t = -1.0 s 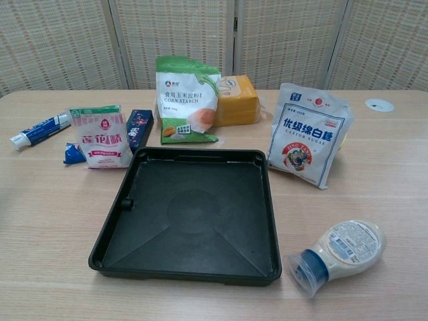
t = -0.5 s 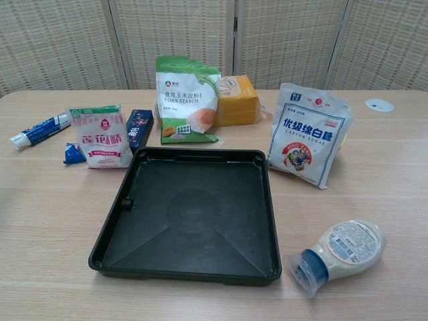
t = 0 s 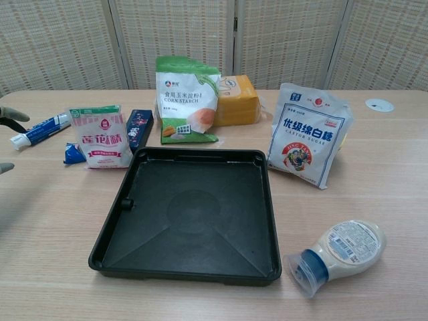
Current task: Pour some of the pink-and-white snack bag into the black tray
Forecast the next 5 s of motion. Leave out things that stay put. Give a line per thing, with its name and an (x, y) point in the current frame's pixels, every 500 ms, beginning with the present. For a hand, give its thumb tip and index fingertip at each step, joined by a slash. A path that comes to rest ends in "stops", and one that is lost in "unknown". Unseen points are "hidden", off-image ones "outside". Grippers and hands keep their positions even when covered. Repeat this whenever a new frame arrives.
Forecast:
pink-and-white snack bag: (101, 137) (101, 137) (101, 137) (101, 137) (100, 141) (99, 151) (105, 146) (99, 136) (94, 130) (120, 138) (126, 159)
left robot hand: (13, 165)/(29, 119) (42, 173)/(47, 122) (74, 162)/(78, 122) (94, 162)/(92, 125) (103, 162)/(99, 129) (107, 168)/(102, 138) (108, 165)/(104, 136) (99, 153)/(97, 125) (92, 142)/(92, 114) (100, 150)/(120, 120) (115, 161)/(127, 131)

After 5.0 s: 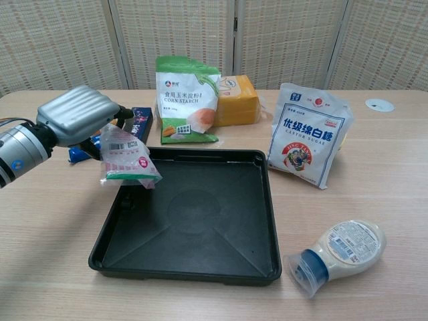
pink-and-white snack bag: (126, 159) (125, 164) (129, 165) (141, 164) (150, 142) (120, 112) (81, 121) (84, 138) (94, 138) (87, 137) (84, 133)
left robot hand: (115, 161)/(127, 131) (114, 161)/(126, 133) (118, 159)/(128, 130) (128, 168)/(136, 134) (140, 157)/(138, 130) (122, 139)/(114, 114) (80, 143)/(75, 120) (83, 160)/(80, 135) (92, 158)/(89, 133) (84, 151)/(82, 123) (75, 134)/(71, 108)

